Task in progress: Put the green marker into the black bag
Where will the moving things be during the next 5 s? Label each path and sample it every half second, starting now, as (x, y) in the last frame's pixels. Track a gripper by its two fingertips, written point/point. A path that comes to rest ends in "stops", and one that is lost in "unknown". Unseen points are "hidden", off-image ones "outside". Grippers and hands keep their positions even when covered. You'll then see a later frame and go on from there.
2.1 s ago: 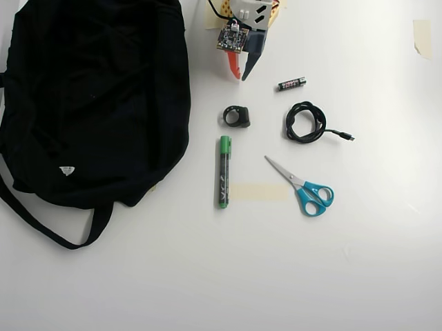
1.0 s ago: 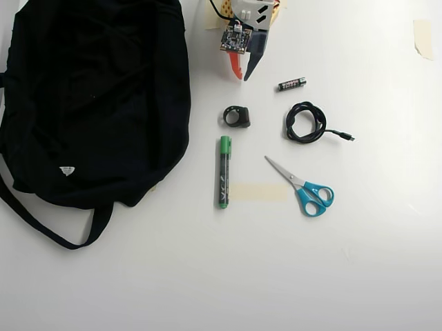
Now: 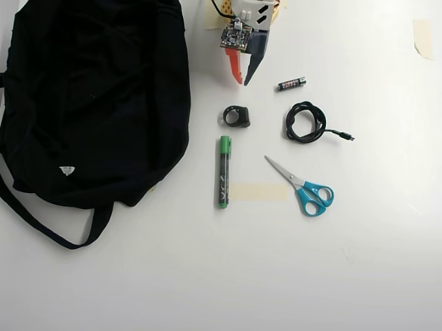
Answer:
gripper: (244, 87)/(244, 87) (251, 103)/(251, 103) (269, 108)/(269, 108) (277, 113)/(277, 113) (283, 134)/(283, 134) (287, 167)/(286, 167) (280, 190)/(280, 190) (276, 192)/(276, 192) (265, 188)/(265, 188) (252, 158)/(252, 158) (256, 138)/(256, 138)

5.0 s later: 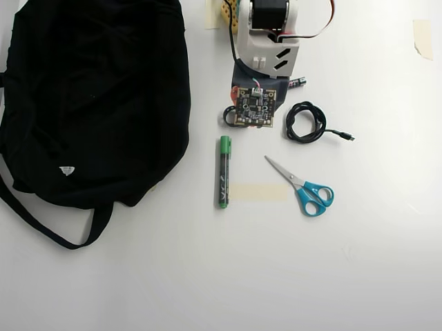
gripper: (256, 138)/(256, 138) (256, 129)/(256, 129) (256, 129)/(256, 129) (256, 129)/(256, 129) (254, 140)/(243, 146) (244, 159)/(226, 169) (231, 162)/(210, 173) (231, 162)/(211, 175) (232, 167)/(212, 179) (231, 174)/(212, 186) (236, 175)/(217, 188)

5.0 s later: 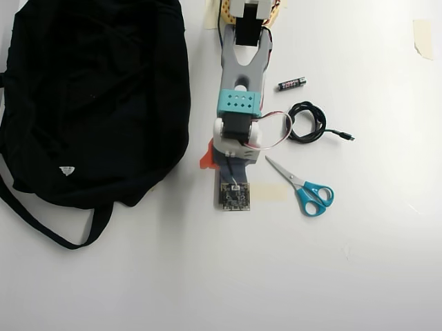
gripper: (236, 175)/(217, 188) (243, 176)/(224, 188) (241, 174)/(222, 187) (231, 175)/(212, 186) (230, 176)/(211, 187) (235, 176)/(220, 186) (237, 177)/(228, 182) (238, 176)/(234, 179) (239, 174)/(236, 176) (241, 174)/(238, 176) (250, 172)/(246, 175)

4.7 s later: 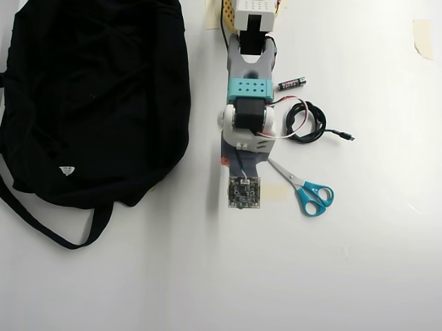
green marker: (243, 168) hidden hidden (240, 77) (191, 65) (129, 49) (101, 49) (96, 58) (90, 68) stops
gripper: (246, 174)/(242, 176) (251, 162)/(247, 164) (256, 128)/(252, 130) (255, 94)/(250, 96) (205, 86)/(200, 86) (138, 70)/(133, 68) (66, 50)/(63, 46) (90, 66)/(76, 55) (207, 121)/(206, 121) (250, 87)/(250, 87) (256, 77)/(256, 77)

